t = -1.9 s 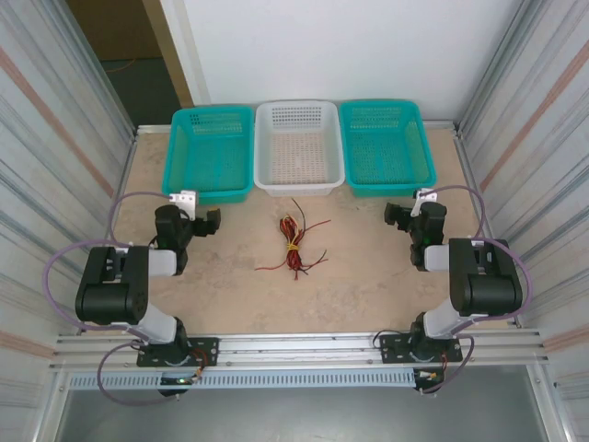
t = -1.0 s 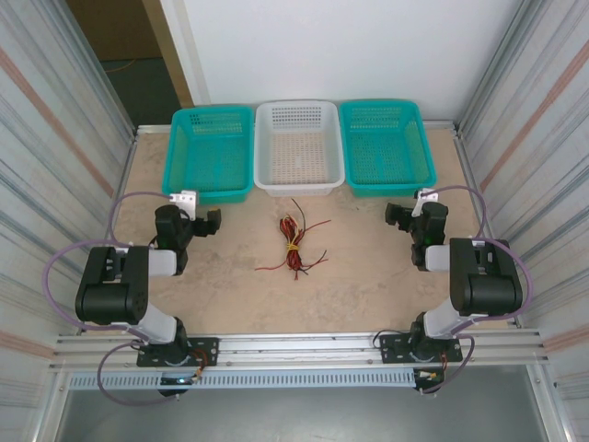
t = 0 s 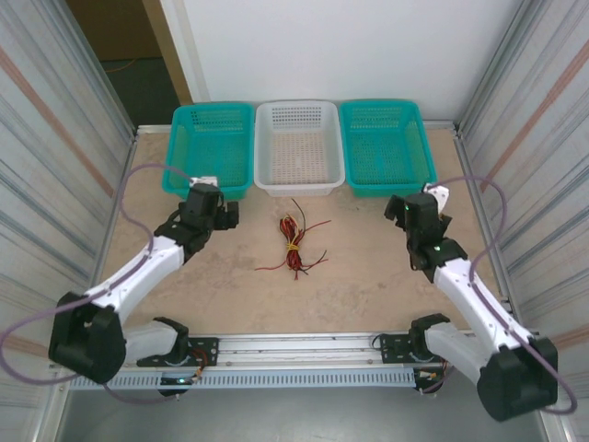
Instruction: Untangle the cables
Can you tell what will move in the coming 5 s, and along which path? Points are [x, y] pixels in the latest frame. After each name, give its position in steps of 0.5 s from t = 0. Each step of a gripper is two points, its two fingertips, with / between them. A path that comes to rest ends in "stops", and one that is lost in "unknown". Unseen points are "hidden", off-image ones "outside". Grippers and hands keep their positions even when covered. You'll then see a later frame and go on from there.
bundle of red, black and yellow cables: [293, 244] [293, 244] [293, 244] [293, 244] [291, 244] [279, 246] [270, 250] [268, 256] [266, 261] [260, 250] [252, 234]
yellow cable: [292, 241] [292, 241] [292, 241] [292, 241] [292, 241] [279, 242] [270, 246] [268, 250] [266, 255] [260, 244] [252, 229]
red cable: [294, 242] [294, 242] [294, 242] [294, 242] [293, 242] [279, 244] [270, 249] [268, 254] [266, 260] [260, 248] [252, 233]
robot's left gripper: [198, 207]/[230, 207] [211, 199]/[239, 195] [226, 226]/[249, 219] [233, 227]/[254, 221] [237, 228]/[257, 222] [242, 229]/[267, 219] [246, 233]/[265, 220] [259, 242]/[272, 229] [267, 237]/[270, 233] [258, 206]/[260, 204] [243, 193]/[246, 192]
robot's right gripper: [400, 200]/[433, 213] [318, 237]/[346, 237] [301, 238]/[316, 237] [305, 231]/[311, 231] [304, 231]/[305, 231] [286, 227]/[287, 227] [278, 234]/[279, 233] [270, 240]/[271, 239] [270, 240]/[271, 239] [270, 220]/[295, 207] [271, 205]/[295, 204]

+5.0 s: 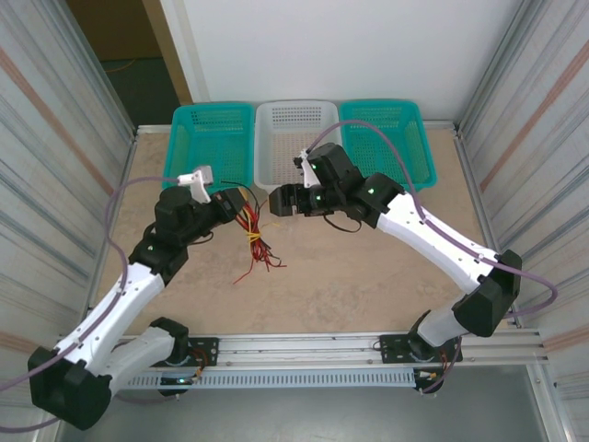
bundle of red, black and yellow cables: [252, 234] [245, 232] [241, 231] [241, 232] [242, 233] [242, 234] [260, 229] [262, 201] [252, 177] [242, 174] [248, 193]
yellow cable: [252, 229] [245, 229] [240, 229] [240, 230] [241, 231] [241, 232] [260, 227] [260, 199] [252, 180] [246, 182] [257, 189]
red cable: [252, 233] [246, 231] [242, 229] [242, 230] [243, 231] [243, 232] [261, 227] [262, 198] [254, 174] [243, 172] [248, 191]
robot's left gripper: [243, 193]/[246, 192] [230, 195]/[233, 194] [222, 192]/[226, 191] [222, 194]/[226, 193] [223, 195]/[227, 194] [224, 196]/[227, 196] [248, 193]/[250, 192] [253, 167]/[253, 166] [230, 138]/[230, 137] [206, 136]/[210, 134] [219, 166]/[222, 165]
robot's right gripper: [272, 205]/[295, 203] [257, 213]/[277, 215] [254, 221]/[266, 223] [256, 222]/[264, 223] [254, 222]/[262, 223] [259, 223]/[260, 223] [278, 210]/[279, 210] [276, 199]/[276, 199] [258, 207]/[258, 207] [264, 212]/[265, 212] [299, 164]/[300, 164]

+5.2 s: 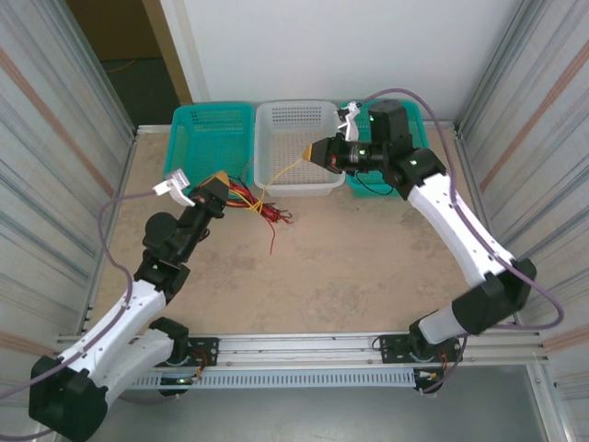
bundle of red, black and yellow cables: [251, 201] [250, 218] [258, 216] [264, 211] [270, 206] [272, 206] [272, 211] [259, 208] [248, 205] stops
yellow cable: [263, 192] [256, 216] [267, 219] [270, 216] [272, 213] [273, 212] [272, 216] [262, 210] [254, 206] stops
red cable: [251, 199] [251, 216] [260, 213] [266, 209] [271, 205] [273, 205] [272, 210] [259, 208] [248, 205] stops
robot's left gripper: [223, 175]/[225, 174] [232, 181]/[234, 181] [251, 173]/[252, 173] [252, 164]/[253, 164] [246, 168]/[249, 166] [252, 193]/[262, 189] [278, 197]/[280, 195] [255, 189]/[258, 187] [249, 188]/[252, 186] [252, 189]/[255, 188] [253, 186]/[256, 185]
robot's right gripper: [306, 154]/[307, 155] [302, 193]/[317, 198] [275, 205]/[295, 192] [256, 219]/[269, 208] [260, 216]/[264, 213] [270, 213]/[274, 211] [265, 222]/[270, 219] [274, 215]/[295, 202] [279, 224]/[297, 213] [286, 215]/[298, 212] [286, 220]/[286, 220]

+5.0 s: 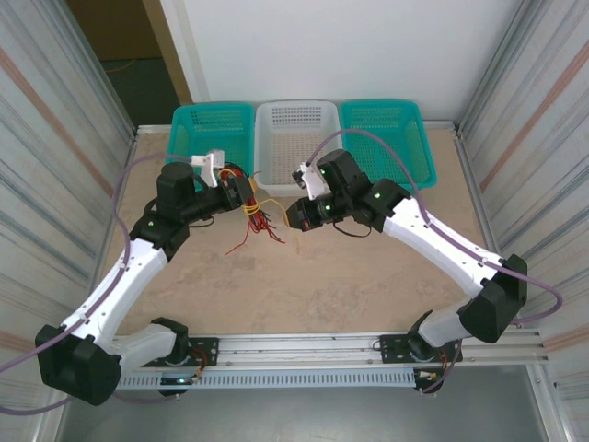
bundle of red, black and yellow cables: [249, 205] [246, 190] [243, 175] [240, 177] [238, 191] [222, 196] [190, 212] [209, 212] [226, 212] [221, 214] [201, 216]
yellow cable: [256, 205] [251, 197] [247, 188] [251, 186] [260, 188] [255, 192] [221, 213] [238, 219] [255, 225] [284, 216] [372, 171]
red cable: [249, 205] [246, 190] [243, 175] [240, 176] [238, 190] [223, 195] [191, 212] [212, 212] [229, 213] [224, 214] [206, 216]
robot's left gripper: [253, 186]/[256, 185] [260, 182]/[262, 180] [251, 155]/[251, 153] [224, 154]/[226, 152] [235, 175]/[237, 174] [216, 179]/[218, 179] [181, 202]/[183, 199] [214, 214]/[215, 212] [224, 199]/[226, 197] [212, 203]/[214, 200] [190, 208]/[192, 205]
robot's right gripper: [286, 219]/[287, 219] [292, 211]/[293, 211] [273, 215]/[273, 215] [263, 240]/[263, 240] [308, 181]/[308, 181] [335, 174]/[335, 174] [402, 171]/[403, 171] [310, 201]/[327, 198] [297, 243]/[310, 237] [313, 229]/[314, 229] [393, 190]/[393, 190]

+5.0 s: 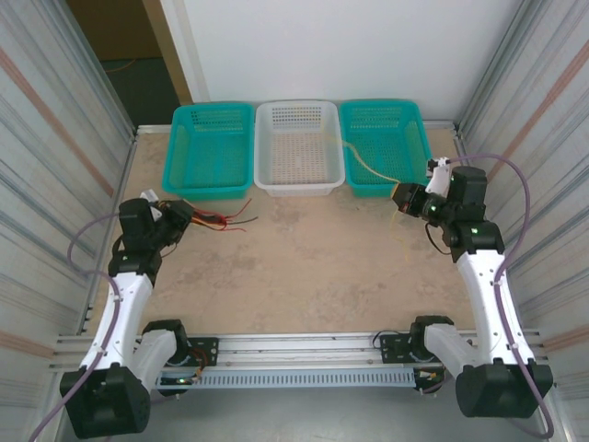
bundle of red, black and yellow cables: [201, 216] [245, 232] [289, 247] stops
yellow cable: [372, 171] [376, 155] [380, 138] [378, 142] [379, 147] stops
red cable: [206, 216] [248, 231] [289, 245] [292, 242] [292, 242] [292, 242] [291, 240] [288, 231] [286, 223] [284, 214] [289, 208]
robot's left gripper: [191, 209]/[192, 206] [250, 238]/[252, 236] [265, 233]/[282, 221] [248, 230]/[266, 219] [242, 232]/[259, 221] [239, 233]/[256, 222] [247, 235]/[258, 226] [247, 236]/[255, 230] [248, 236]/[260, 228] [255, 221]/[268, 212] [263, 213]/[268, 209]
robot's right gripper: [393, 190]/[393, 190] [369, 178]/[370, 178] [397, 148]/[398, 149] [403, 153]/[404, 153] [413, 156]/[428, 154] [381, 162]/[401, 162] [302, 237]/[314, 236] [297, 251]/[303, 250] [297, 244]/[297, 244] [293, 223]/[294, 223] [301, 220]/[301, 220]

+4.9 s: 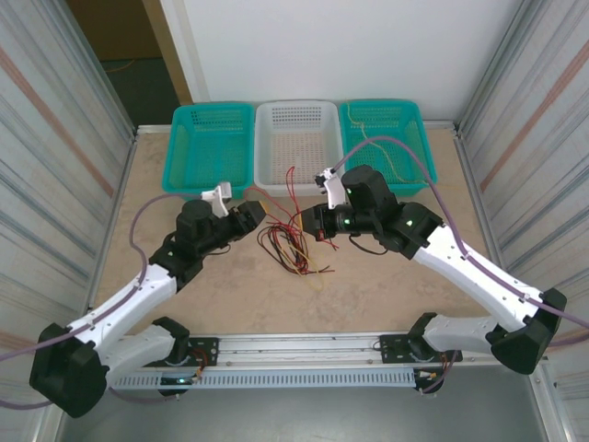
red cable: [288, 208] [292, 205] [274, 202] [250, 198] [260, 198] [284, 220] [297, 224] [299, 243] [292, 230] [283, 221] [284, 191]
robot's left gripper: [261, 213]/[268, 208] [258, 203]/[258, 202] [215, 195]/[215, 195] [173, 194]/[173, 194] [219, 178]/[219, 178] [245, 181]/[245, 181] [250, 189]/[250, 189] [257, 210]/[257, 210] [255, 182]/[255, 182] [244, 162]/[244, 162] [237, 158]/[237, 158]
robot's right gripper: [299, 220]/[300, 219] [310, 213]/[310, 213] [332, 215]/[333, 215] [340, 234]/[340, 235] [307, 206]/[329, 201] [274, 196]/[283, 191] [297, 175]/[298, 175] [325, 148]/[331, 148] [310, 233]/[335, 231] [316, 241]/[337, 240] [322, 230]/[333, 232]

